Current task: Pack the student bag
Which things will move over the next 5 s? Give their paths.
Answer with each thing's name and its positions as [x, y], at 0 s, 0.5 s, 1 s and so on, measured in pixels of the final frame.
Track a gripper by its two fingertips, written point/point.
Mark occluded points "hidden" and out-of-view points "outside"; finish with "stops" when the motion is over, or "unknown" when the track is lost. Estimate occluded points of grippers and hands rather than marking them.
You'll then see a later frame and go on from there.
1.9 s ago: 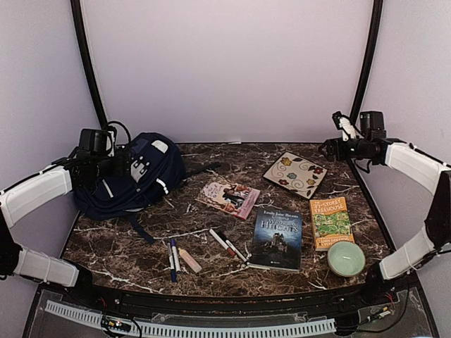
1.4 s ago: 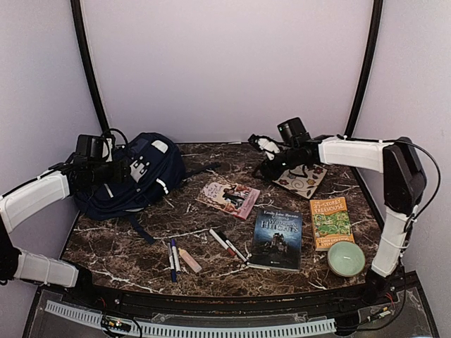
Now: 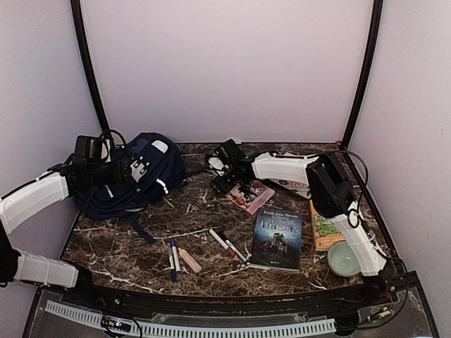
navy blue backpack: [129, 177] [129, 177] [134, 177] [158, 188] [160, 190] [161, 187] [161, 182] [161, 182] [160, 180] [162, 176] [169, 170]
left gripper: [132, 169]/[130, 176] [98, 179]/[96, 183] [99, 187]/[97, 191] [126, 198]/[124, 202] [140, 182]/[136, 189] [146, 180]/[140, 188] [150, 191]/[141, 199] [156, 206]/[146, 214] [169, 204]/[158, 212] [182, 200]/[171, 207] [194, 190]/[187, 194]
right gripper: [211, 184]/[221, 194] [215, 178]/[228, 186] [225, 189]/[243, 196] [225, 198]/[244, 204] [221, 201]/[238, 206] [217, 187]/[231, 192] [223, 175]/[236, 181] [239, 179]/[259, 184] [241, 184]/[261, 190] [242, 188]/[263, 193] [242, 188]/[264, 194]

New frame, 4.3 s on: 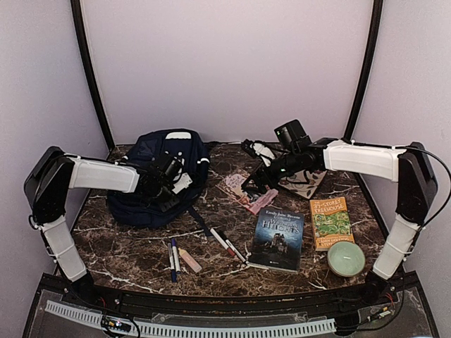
navy blue backpack: [159, 178] [167, 172] [171, 170] stops
left gripper: [178, 203]/[166, 211] [192, 194]/[184, 198] [190, 180]/[179, 188] [186, 192]/[175, 201] [185, 198]/[174, 205] [186, 195]/[176, 202] [184, 191]/[176, 199] [190, 184]/[184, 192] [225, 196]/[219, 204] [235, 198]/[230, 208] [236, 198]/[230, 208]
right gripper: [242, 187]/[262, 193] [242, 188]/[263, 194] [242, 189]/[265, 195] [242, 190]/[266, 196] [243, 192]/[266, 198] [262, 191]/[281, 196] [272, 192]/[288, 195] [271, 196]/[285, 196] [265, 194]/[279, 193] [260, 191]/[273, 192] [259, 190]/[271, 192]

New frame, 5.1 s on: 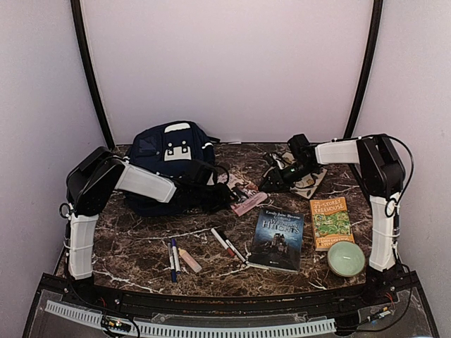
pink illustrated book: [239, 192] [239, 192] [238, 188] [237, 186] [236, 184] [242, 178] [248, 146] [249, 134] [244, 139] [237, 146] [234, 149]
left gripper: [236, 198]/[230, 208] [236, 198]/[230, 208] [237, 198]/[231, 208] [237, 197]/[232, 208] [237, 197]/[232, 208] [239, 197]/[234, 207] [236, 185]/[229, 199] [245, 165]/[238, 177] [250, 160]/[244, 166] [244, 168]/[240, 171] [239, 172]/[236, 174]
right gripper: [259, 189]/[271, 192] [257, 192]/[269, 194] [254, 193]/[262, 194] [244, 194]/[252, 194] [241, 193]/[249, 193] [251, 183]/[257, 184] [261, 153]/[265, 155] [262, 143]/[266, 145] [258, 148]/[262, 150] [258, 154]/[261, 158] [258, 159]/[262, 163]

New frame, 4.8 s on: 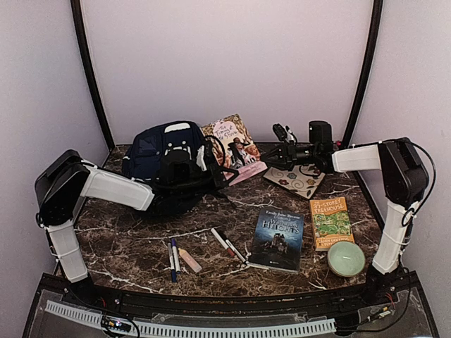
pink illustrated book: [234, 149] [235, 149] [236, 147] [231, 146] [228, 143] [229, 143] [231, 145] [228, 146] [239, 148] [251, 150] [249, 149]
left gripper: [239, 173]/[236, 174] [238, 172]/[235, 173] [237, 170]/[234, 172] [232, 169]/[230, 171] [231, 166]/[228, 167] [232, 166]/[229, 168] [233, 169]/[230, 170] [230, 169]/[227, 170] [207, 180]/[199, 186] [185, 193]/[171, 203] [187, 192]/[174, 200]
right gripper: [260, 156]/[264, 161] [255, 162]/[260, 166] [250, 169]/[255, 172] [253, 167]/[257, 171] [251, 168]/[255, 174] [250, 167]/[254, 173] [250, 165]/[255, 171] [248, 167]/[252, 170] [255, 167]/[259, 169] [264, 168]/[267, 169] [264, 169]/[268, 169]

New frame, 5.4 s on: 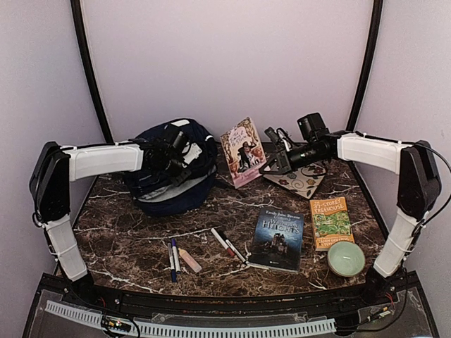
navy blue backpack: [171, 168] [175, 166] [177, 164] [177, 165] [178, 169] [177, 170] [177, 172] [177, 175] stops
pink illustrated book: [245, 152] [222, 176] [202, 185] [189, 171] [186, 167] [185, 166] [185, 167] [186, 168] hidden hidden hidden
left gripper: [182, 180]/[178, 184] [184, 160]/[180, 164] [183, 147]/[180, 151] [177, 147]/[174, 151] [174, 154]/[171, 157] [177, 158]/[173, 162] [180, 165]/[177, 169] [188, 178]/[184, 182] [192, 188]/[189, 192] [192, 188]/[188, 191] [198, 187]/[192, 193]
right gripper: [259, 170]/[263, 171] [239, 190]/[243, 190] [219, 196]/[223, 196] [202, 183]/[206, 184] [197, 183]/[201, 184] [193, 183]/[198, 186] [203, 180]/[210, 184] [236, 184]/[245, 189] [284, 219]/[301, 218] [314, 223]/[331, 222] [326, 213]/[342, 213]

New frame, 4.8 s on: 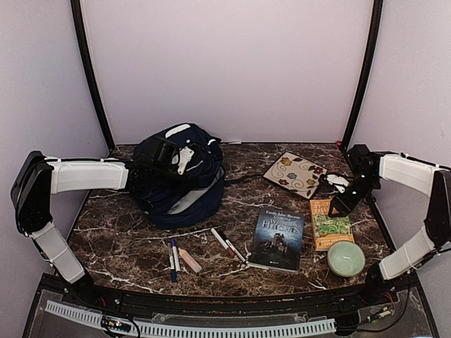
dark blue Wuthering Heights book: [278, 239] [278, 239] [278, 239] [277, 240] [273, 238] [267, 228] [251, 219] stops
left gripper: [192, 187]/[188, 191] [206, 186]/[196, 196] [233, 203]/[220, 210] [252, 222]/[241, 223] [259, 222]/[249, 224] [251, 215]/[242, 217] [238, 204]/[228, 210] [237, 209]/[227, 215] [244, 228]/[232, 235] stops
right gripper: [330, 215]/[345, 215] [321, 210]/[338, 210] [307, 220]/[322, 216] [296, 232]/[310, 226] [289, 233]/[302, 227] [274, 212]/[287, 208] [242, 195]/[255, 192] [248, 198]/[262, 195] [258, 211]/[273, 208] [261, 215]/[276, 212] [256, 209]/[272, 206]

